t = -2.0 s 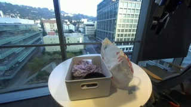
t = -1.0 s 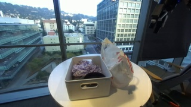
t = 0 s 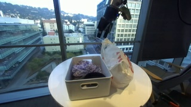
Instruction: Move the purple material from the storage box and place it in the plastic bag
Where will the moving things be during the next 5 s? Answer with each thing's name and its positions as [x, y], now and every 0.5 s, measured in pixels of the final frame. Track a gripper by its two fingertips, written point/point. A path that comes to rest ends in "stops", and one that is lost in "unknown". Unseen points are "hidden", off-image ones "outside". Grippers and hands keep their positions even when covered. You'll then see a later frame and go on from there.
purple patterned cloth: [86, 70] [86, 70] [86, 70] [86, 70] [86, 70] [86, 70] [86, 70] [86, 70] [88, 68] [92, 61] [98, 50]
white plastic bag with red print: [118, 65] [118, 65] [118, 65] [118, 65] [118, 66] [118, 67] [117, 68] [117, 69] [118, 68] stops
gripper: [105, 38]/[99, 38] [92, 49]/[87, 53] [90, 55]/[86, 60] [92, 57]/[88, 62] [90, 66]/[87, 72] [83, 64]/[81, 71] [82, 67]/[80, 74] [82, 68]/[81, 73] [85, 68]/[85, 69] [92, 55]/[92, 56] [100, 34]/[100, 35]

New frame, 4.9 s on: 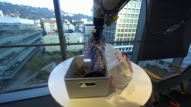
purple patterned cloth: [96, 53] [105, 40] [109, 47] [109, 49] [114, 38] [125, 28] [128, 26] [128, 23] [130, 19] [130, 17] [122, 22]
gripper: [98, 40]/[98, 40] [109, 19]/[108, 19] [115, 26]/[114, 26] [111, 34]/[110, 34] [118, 13]/[117, 14] outside outside outside outside outside outside

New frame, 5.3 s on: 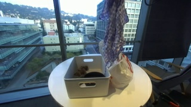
purple patterned cloth: [114, 27] [114, 37] [115, 40] [115, 44] [116, 48] [115, 54] [114, 60] [111, 60] [114, 62] [119, 64] [118, 63]
gripper: outside [115, 11]/[114, 12] [123, 15]/[122, 16] [123, 22]/[122, 23] [117, 29]/[117, 30] [116, 42]/[116, 42] [113, 51]/[112, 52] [105, 48]/[105, 48] [113, 53]/[112, 53] [124, 55]/[124, 55] [117, 55]/[116, 56]

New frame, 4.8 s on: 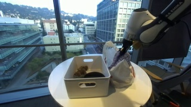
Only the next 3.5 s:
purple patterned cloth: [120, 64] [115, 64] [114, 66] [116, 69] stops
gripper: [123, 55]/[122, 55] [108, 55]/[108, 56] [109, 61]/[108, 61] [113, 67]/[112, 68] [114, 70]/[112, 71] [116, 61]/[112, 64] [121, 46]/[115, 50] unknown

